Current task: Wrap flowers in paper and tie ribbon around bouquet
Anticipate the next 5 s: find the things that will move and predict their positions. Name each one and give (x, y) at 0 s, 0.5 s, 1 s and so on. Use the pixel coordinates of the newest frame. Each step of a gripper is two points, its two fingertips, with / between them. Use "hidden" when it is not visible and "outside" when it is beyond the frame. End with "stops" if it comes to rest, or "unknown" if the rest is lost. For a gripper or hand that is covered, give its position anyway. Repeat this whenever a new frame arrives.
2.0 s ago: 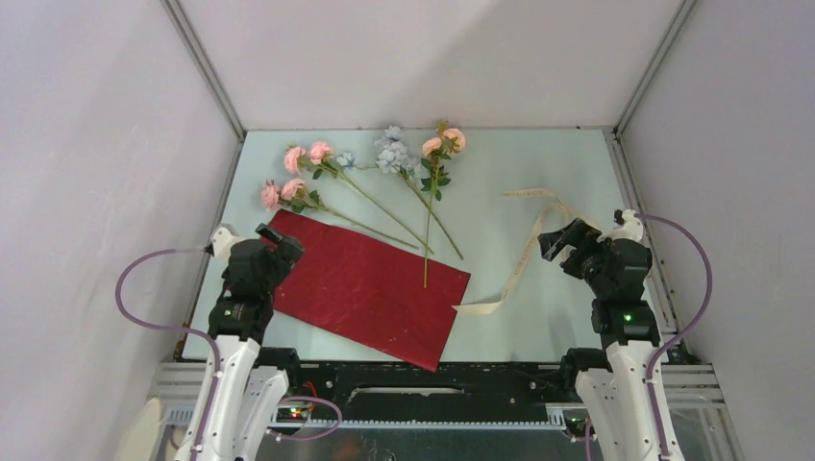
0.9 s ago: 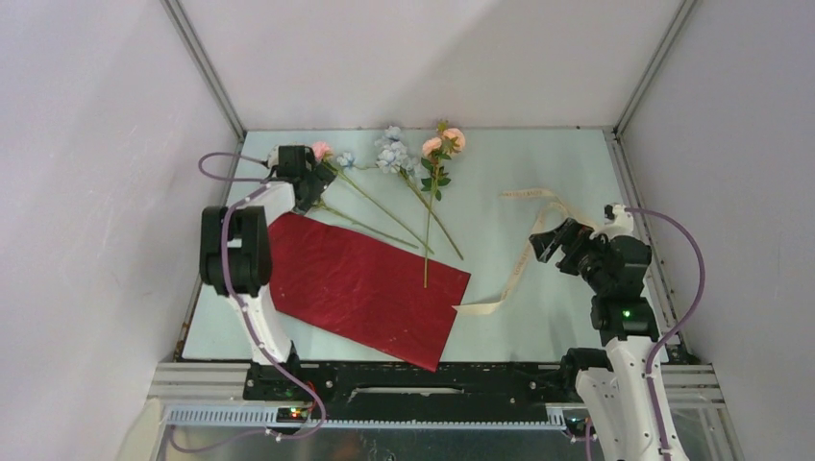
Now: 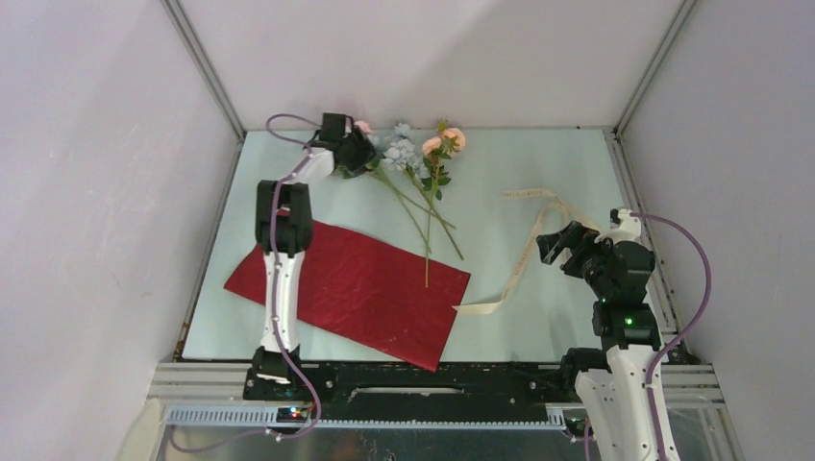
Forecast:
red and brown wrapping paper: (353, 288) (353, 288) (353, 288) (353, 288) (353, 288) (354, 289) (356, 291) (356, 292) (391, 214) (421, 209) (413, 221)
pink rose stem: (387, 181) (442, 187) (498, 186) (503, 189) stops
pink rose stem with bud: (386, 178) (432, 172) (464, 164) stops
blue flower stem: (415, 181) (453, 176) (503, 170) (509, 170) stops
peach rose stem: (434, 186) (472, 186) (522, 175) (528, 175) stops
cream ribbon: (537, 238) (537, 238) (569, 236) (576, 236) (583, 236) (585, 236) (585, 236) (585, 236) (585, 236) (597, 238) (597, 238)
robot's left gripper: (371, 169)/(383, 158) (430, 175)/(435, 172) (488, 177)/(492, 173) (474, 196)/(497, 183) (360, 229)/(391, 220) (305, 314)/(331, 292) (316, 302)/(338, 280) (326, 293)/(347, 274) (331, 262)/(357, 246) (350, 244)/(372, 233) (361, 255)/(382, 241)
robot's right gripper: (539, 237)/(570, 247) (539, 238)/(570, 248) (540, 241)/(571, 251) (527, 242)/(556, 252) (459, 257)/(489, 258) (424, 260)/(451, 257) (407, 280)/(427, 274) (400, 288)/(402, 287) (438, 225)/(438, 225) (426, 229)/(426, 229) (407, 267)/(407, 267)

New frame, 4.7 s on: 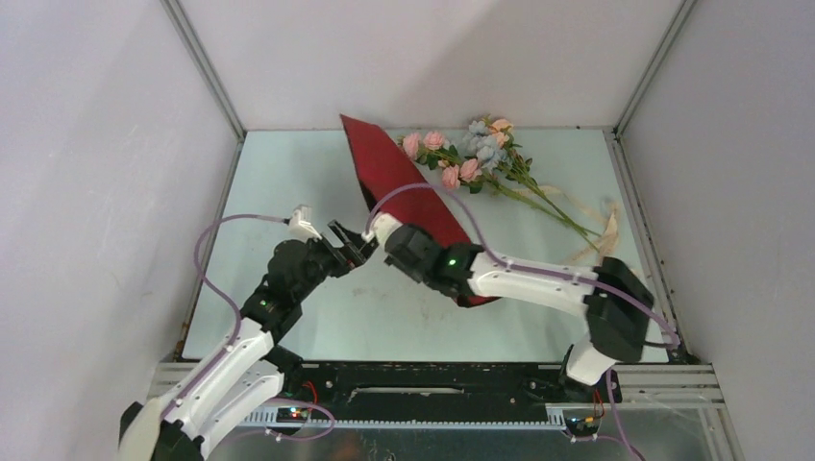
red and brown wrapping paper: (418, 211) (411, 225) (406, 234) (405, 242) (406, 253) (406, 259) (406, 262) (396, 252) (379, 234) (381, 247) (391, 260)
robot's left gripper: (357, 249)/(378, 238) (357, 255)/(377, 239) (345, 262)/(362, 244) (369, 245)/(369, 245) (375, 244)/(375, 244) (373, 251)/(373, 251) (371, 252)/(371, 252) (368, 249)/(368, 249) (318, 243)/(318, 243) (305, 282)/(305, 282) (320, 305)/(320, 305)
robot's right gripper: (413, 256)/(413, 256) (406, 267)/(406, 267) (402, 271)/(402, 271) (398, 282)/(399, 280) (382, 277)/(409, 253) (368, 273)/(398, 254) (375, 260)/(402, 248) (390, 252)/(398, 249) (435, 219)/(435, 219) (456, 214)/(456, 214) (464, 207)/(465, 207)

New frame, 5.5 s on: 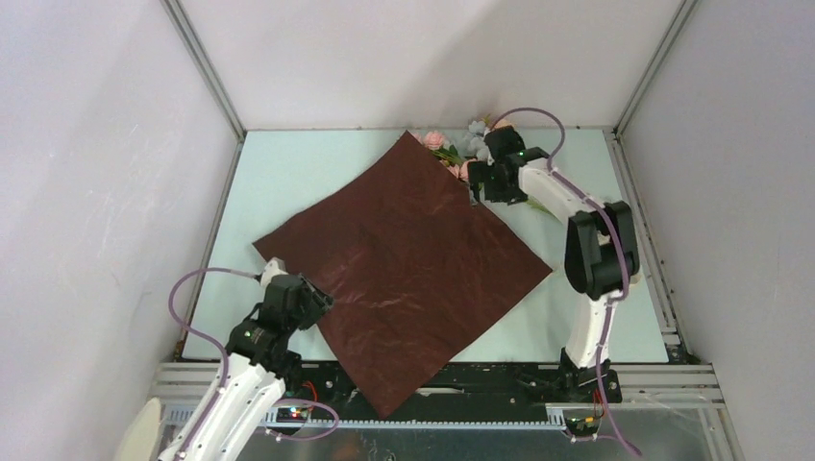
pink rose stem: (507, 192) (507, 192) (507, 192) (509, 191) (519, 161) (531, 121) (535, 92) (490, 134) (445, 176) (405, 214) (405, 214)
robot's left gripper: (319, 308)/(330, 299) (296, 267)/(323, 247) (313, 255)/(342, 239) (316, 268)/(345, 253) (316, 268)/(345, 253) (321, 263)/(350, 249) (324, 262)/(353, 248) (325, 262)/(353, 248) (328, 265)/(356, 251) stops
robot's right gripper: (476, 204)/(507, 202) (516, 162)/(551, 150) (513, 200)/(527, 184) (509, 204)/(516, 191) (521, 193)/(521, 193) (551, 125)/(551, 125) (533, 106)/(533, 106) (407, 192)/(407, 192) (402, 216)/(407, 218) (444, 174)/(473, 164) (478, 194)/(495, 181)

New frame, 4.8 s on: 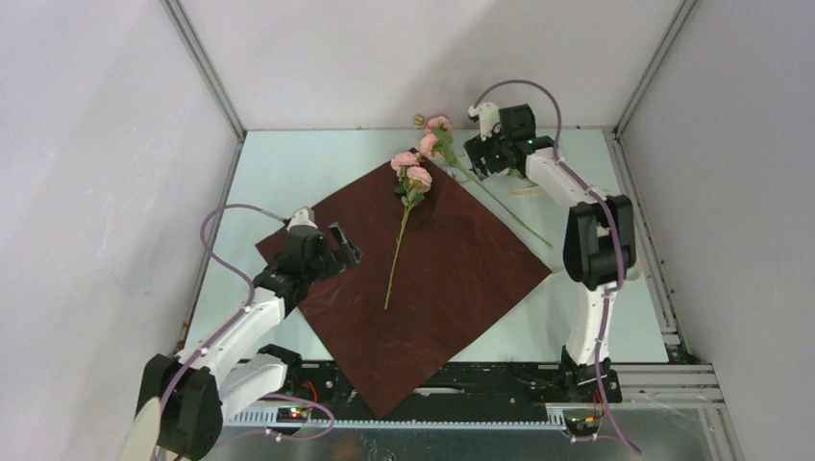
pink rose stem with bud: (469, 172) (469, 172) (470, 171) (440, 183) (410, 196) (384, 208) (381, 221) (374, 223) stops
robot's left gripper: (328, 265)/(357, 252) (330, 269)/(359, 256) (332, 266)/(361, 253) (331, 263)/(360, 250) (329, 257)/(358, 244) (330, 255)/(358, 242) (332, 263)/(361, 250) (350, 247)/(377, 235) (350, 247)/(377, 237) (342, 256)/(370, 246) (341, 257)/(369, 247)
robot's right gripper: (475, 171)/(497, 157) (480, 200)/(494, 188) (488, 191)/(488, 191) (515, 160)/(515, 160) (471, 147)/(471, 147) (381, 230)/(381, 230) (381, 229)/(395, 235) (489, 145)/(525, 126) (559, 202)/(577, 183) (569, 205)/(578, 195) (566, 197)/(566, 197)

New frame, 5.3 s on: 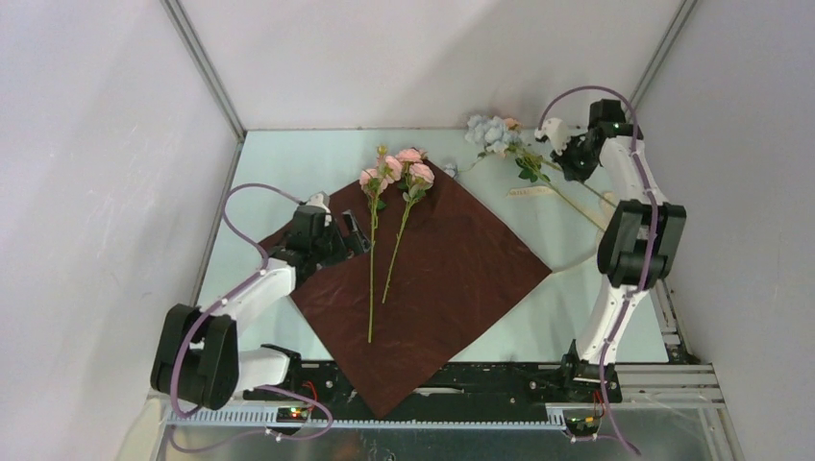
blue flower stem: (528, 153) (522, 62) (406, 163) (397, 201) (390, 213) stops
peach rose stem: (539, 174) (539, 174) (539, 174) (539, 174) (539, 174) (539, 174) (539, 174) (548, 158) (567, 127) (585, 96) hidden
robot's left gripper: (340, 254)/(368, 244) (335, 245)/(362, 235) (328, 255)/(355, 242) (327, 265)/(355, 252) (328, 266)/(356, 253) (325, 258)/(353, 246) (323, 255)/(352, 245) (325, 252)/(355, 241) (324, 251)/(354, 240) stops
robot's right gripper: (569, 177)/(569, 177) (541, 112)/(541, 112) (399, 206)/(399, 206) (386, 254)/(386, 254) (384, 232)/(417, 235) (536, 156)/(571, 133) (562, 166)/(584, 153) (526, 167)/(543, 152) (546, 178)/(553, 173) (564, 164)/(564, 164) (589, 24)/(589, 24)

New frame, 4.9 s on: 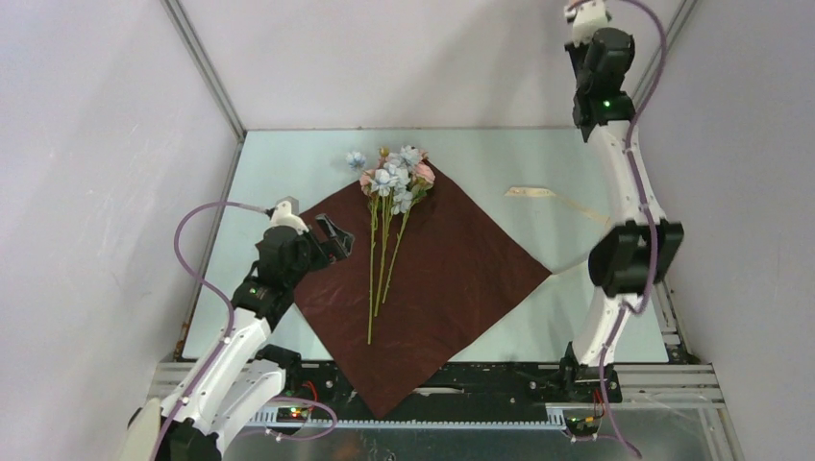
red and brown wrapping paper: (399, 270) (399, 270) (399, 270) (399, 270) (399, 270) (399, 270) (398, 269) (397, 264) (404, 250) stops
pink rose stem: (406, 210) (406, 210) (406, 210) (406, 210) (406, 210) (406, 210) (406, 210) (406, 208) (407, 195) stops
peach rose stem: hidden hidden (421, 211) (407, 232) (409, 234) (409, 237) (409, 236) (409, 234) (411, 219) stops
robot's left gripper: (321, 247)/(350, 236) (323, 254)/(351, 242) (348, 261)/(373, 250) (363, 264)/(385, 253) (356, 257)/(379, 246) (303, 302)/(328, 279) (305, 314)/(329, 290) (323, 292)/(345, 273) (331, 282)/(352, 264) (324, 293)/(349, 273) (332, 301)/(353, 283)
robot's right gripper: (596, 52)/(596, 52) (509, 73)/(509, 73) (411, 215)/(411, 215) (401, 229)/(403, 230) (400, 212)/(431, 221) (471, 261)/(505, 271) (498, 292)/(530, 305) (502, 265)/(509, 269) (506, 235)/(506, 235) (517, 225)/(547, 239) (434, 333)/(455, 302)

